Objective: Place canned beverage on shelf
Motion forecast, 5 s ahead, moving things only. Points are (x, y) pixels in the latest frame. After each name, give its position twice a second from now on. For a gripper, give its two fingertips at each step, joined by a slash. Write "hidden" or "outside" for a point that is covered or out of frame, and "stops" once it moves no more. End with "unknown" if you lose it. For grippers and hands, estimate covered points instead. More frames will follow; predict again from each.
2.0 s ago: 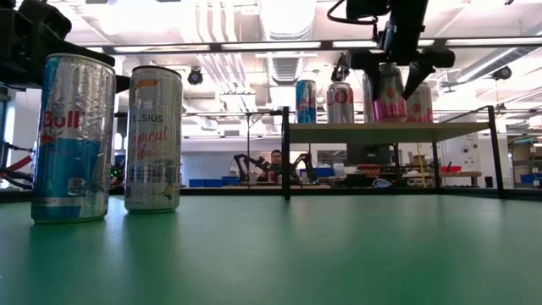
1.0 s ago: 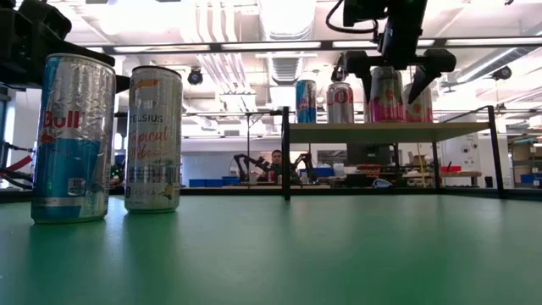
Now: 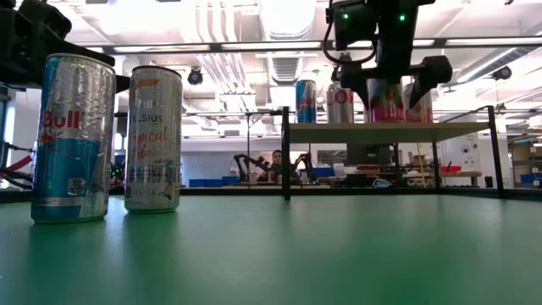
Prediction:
pink and white Spindrift can: (386, 95) (390, 95) (413, 92) (429, 89) (434, 91) stops
robot's right gripper: (367, 108)/(406, 109) (376, 107)/(404, 107) (397, 102)/(426, 100) (414, 99)/(445, 97) (418, 103)/(449, 101) (419, 107)/(449, 106) (418, 108)/(450, 106) (412, 108)/(452, 107) (417, 113)/(463, 110) (443, 103)/(509, 96) (500, 78)/outside

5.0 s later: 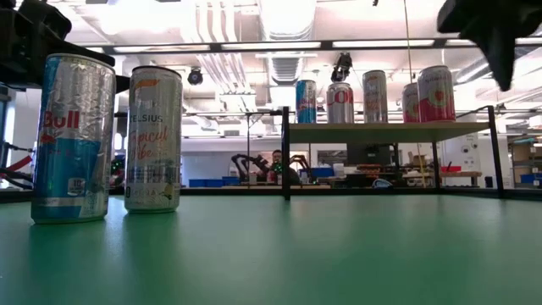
robot's right gripper: (500, 78)/outside outside (486, 45)/outside (336, 21)/(384, 58) (209, 9)/(267, 32) (159, 27)/(220, 51) (125, 29)/(184, 62) (118, 22)/(176, 57) (132, 41)/(188, 71) (129, 47)/(186, 77) (132, 54)/(190, 82)

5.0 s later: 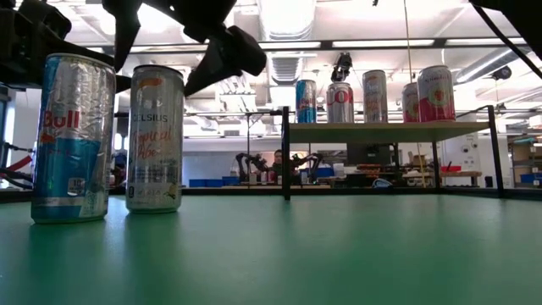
slim white Celsius can: (156, 139) (155, 139) (158, 139) (193, 136) (266, 125) (314, 117) (364, 119) (412, 121) (425, 135) (427, 145) (425, 145)
robot's right gripper: (132, 54)/(190, 82) (135, 63)/(190, 88) (147, 71)/(183, 88) (183, 75)/(219, 88) (248, 68)/(283, 76) (291, 64)/(326, 71) (355, 61)/(387, 68) (394, 75)/(421, 82) (411, 91)/(434, 97) (410, 101)/(432, 107) (409, 103)/(432, 109)

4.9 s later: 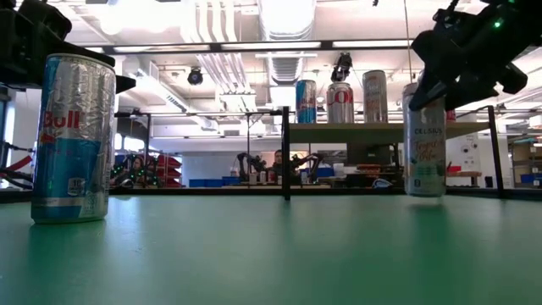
slim white Celsius can: (425, 144) (423, 147) (426, 149) (427, 150) (427, 150) (427, 150) (427, 150) (424, 150) (415, 115) (402, 84) (399, 73)
robot's right gripper: (409, 102)/(432, 108) (407, 103)/(432, 111) (403, 101)/(438, 115) (407, 117)/(451, 132) (395, 112)/(448, 116) (395, 124)/(450, 126) (401, 133)/(453, 133) (402, 137)/(435, 138) (389, 103)/(422, 104) (385, 63)/(412, 67) (382, 59)/(410, 61)

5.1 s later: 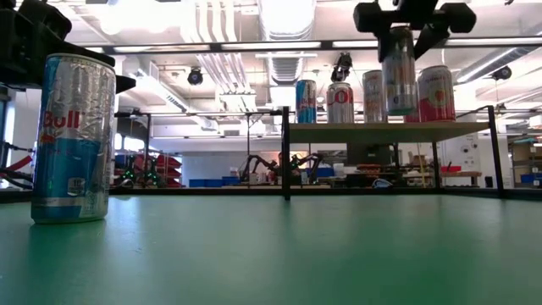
slim white Celsius can: (399, 71) (395, 80) (394, 85) stops
robot's right gripper: (380, 61)/(408, 62) (377, 75)/(404, 75) (378, 78)/(406, 78) (374, 79)/(409, 78) (377, 90)/(417, 89) (376, 91)/(416, 91) (376, 91)/(416, 91) (376, 94)/(415, 92) (377, 95)/(415, 94) (386, 95)/(409, 94) (386, 94)/(407, 93)

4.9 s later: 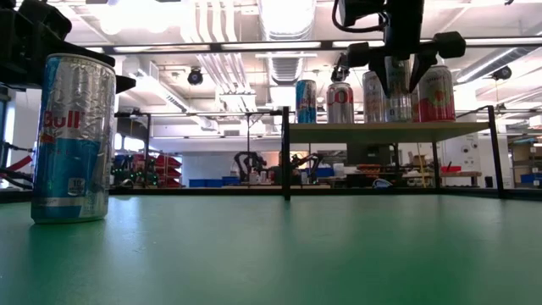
robot's right gripper: (386, 94)/(407, 93) (379, 101)/(399, 100) (378, 103)/(399, 102) (393, 88)/(435, 86) (482, 43)/outside outside outside outside outside outside outside

